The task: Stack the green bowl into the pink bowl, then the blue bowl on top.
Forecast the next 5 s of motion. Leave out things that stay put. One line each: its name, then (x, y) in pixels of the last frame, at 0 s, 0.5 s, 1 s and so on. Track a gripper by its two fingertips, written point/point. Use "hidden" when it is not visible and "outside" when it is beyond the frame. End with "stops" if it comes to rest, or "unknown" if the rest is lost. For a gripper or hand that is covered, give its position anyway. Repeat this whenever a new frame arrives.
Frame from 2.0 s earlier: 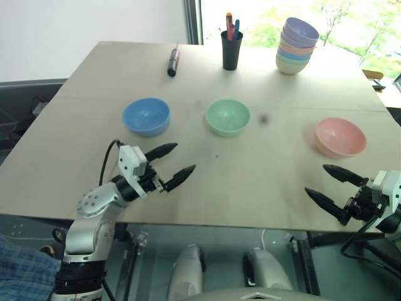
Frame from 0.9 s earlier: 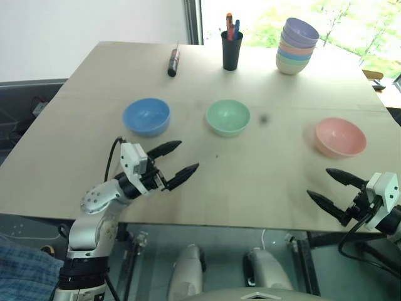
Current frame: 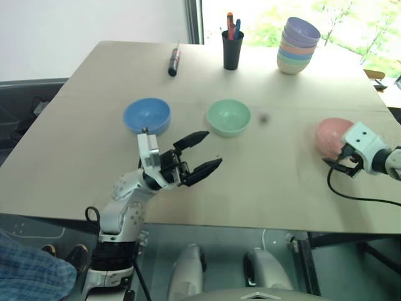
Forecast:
pink bowl: (340, 138) (342, 140) (303, 135) (283, 145) (262, 156) (246, 164) (246, 164) (246, 164) (249, 166) (254, 170) (256, 169)
left gripper: (209, 132)/(222, 159) (209, 130)/(223, 157) (206, 132)/(220, 159) (206, 132)/(220, 158) (205, 131)/(219, 157) (205, 130)/(219, 157) (191, 132)/(209, 156) (178, 134)/(198, 156) (167, 135)/(189, 155) stops
right gripper: (342, 139)/(321, 159) (331, 149)/(323, 156) (298, 151)/(291, 159) (289, 138)/(278, 154) (279, 125)/(266, 148) (279, 119)/(263, 147) (264, 113)/(254, 142) (248, 108)/(244, 137) (230, 107)/(232, 137) (223, 109)/(229, 137) (223, 114)/(229, 141)

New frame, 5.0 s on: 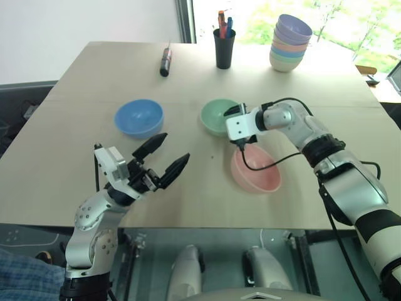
pink bowl: (256, 169) (256, 169) (256, 169) (255, 169) (250, 171) (245, 174) (245, 174) (245, 174) (245, 174) (245, 174) (249, 172)
green bowl: (222, 117) (222, 117) (223, 117) (227, 106) (242, 117) (259, 131) (261, 155) (262, 159) (258, 158) (254, 157) (252, 168)
left gripper: (167, 133)/(190, 153) (167, 132)/(190, 153) (167, 131)/(190, 152) (169, 131)/(192, 152) (178, 129)/(197, 151) (187, 127)/(204, 150) (194, 127)/(210, 150) (202, 133)/(213, 159) (202, 137)/(211, 164) (201, 141)/(208, 169) (201, 141)/(207, 170)
right gripper: (223, 115)/(229, 141) (224, 117)/(231, 143) (227, 119)/(232, 136) (231, 124)/(232, 130) (245, 138)/(247, 144) (261, 155)/(263, 160) (264, 180)/(266, 186) (264, 183)/(266, 189) (260, 183)/(262, 189) (256, 182)/(257, 188) (258, 178)/(263, 194)

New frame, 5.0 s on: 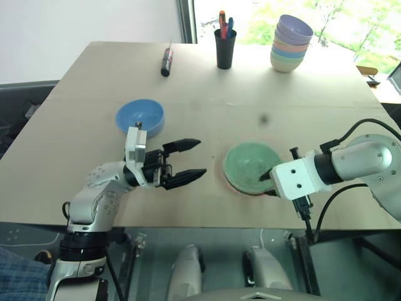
blue bowl: (140, 119) (141, 118) (142, 117) (141, 118) (141, 118) (141, 118) (144, 109) (149, 97) (202, 101) (240, 132) (246, 146)
left gripper: (201, 141)/(207, 170) (199, 138)/(207, 166) (189, 128)/(201, 151) (168, 112)/(187, 132) (150, 112)/(173, 131) (139, 117)/(163, 136) (149, 113)/(167, 126) (160, 107)/(171, 113) (202, 116)/(211, 125) (230, 154)/(232, 165) (234, 160)/(232, 173)
right gripper: (259, 180)/(263, 193) (262, 150)/(266, 189) (281, 120)/(274, 161) (296, 106)/(287, 148) (301, 107)/(291, 148) (303, 114)/(294, 153) (306, 115)/(297, 155) (308, 117)/(298, 156) (310, 118)/(301, 157) (312, 122)/(302, 162) (312, 124)/(301, 164)

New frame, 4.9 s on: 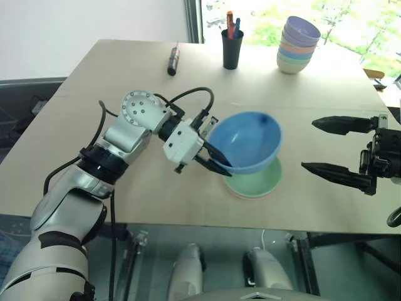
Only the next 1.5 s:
blue bowl: (245, 142) (249, 160) (250, 167) (250, 167)
left gripper: (232, 166)/(232, 176) (242, 134)/(231, 165) (224, 130)/(220, 164) (202, 145)/(206, 174)
right gripper: (311, 123)/(301, 164) (314, 126)/(302, 165) (325, 143)/(312, 177) (334, 159)/(323, 189)

